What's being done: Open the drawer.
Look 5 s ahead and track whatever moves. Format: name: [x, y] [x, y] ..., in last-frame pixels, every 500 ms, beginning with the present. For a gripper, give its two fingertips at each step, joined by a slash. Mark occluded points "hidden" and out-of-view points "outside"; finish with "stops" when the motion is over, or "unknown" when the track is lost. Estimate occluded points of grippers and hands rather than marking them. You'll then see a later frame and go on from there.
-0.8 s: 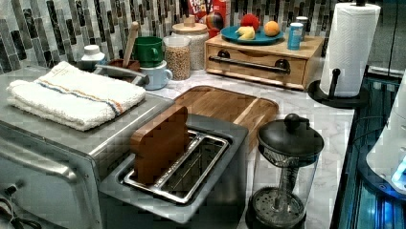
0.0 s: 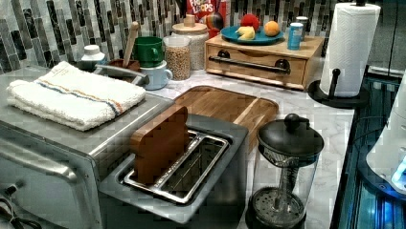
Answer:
wooden drawer with black handle: [262, 58] [262, 58] [262, 58] [262, 58] [262, 58] [262, 58] [262, 58] [262, 58] [262, 58] [261, 60] [254, 66]
robot gripper: [192, 15]/[216, 11] [204, 20]/[226, 15] [215, 25]/[235, 19] [226, 30]/[245, 23] [232, 41]/[249, 33] [237, 53]/[252, 44] [242, 65]/[255, 56] [244, 76]/[255, 66] [245, 83]/[257, 73] [234, 82]/[249, 73] [219, 91]/[235, 81]

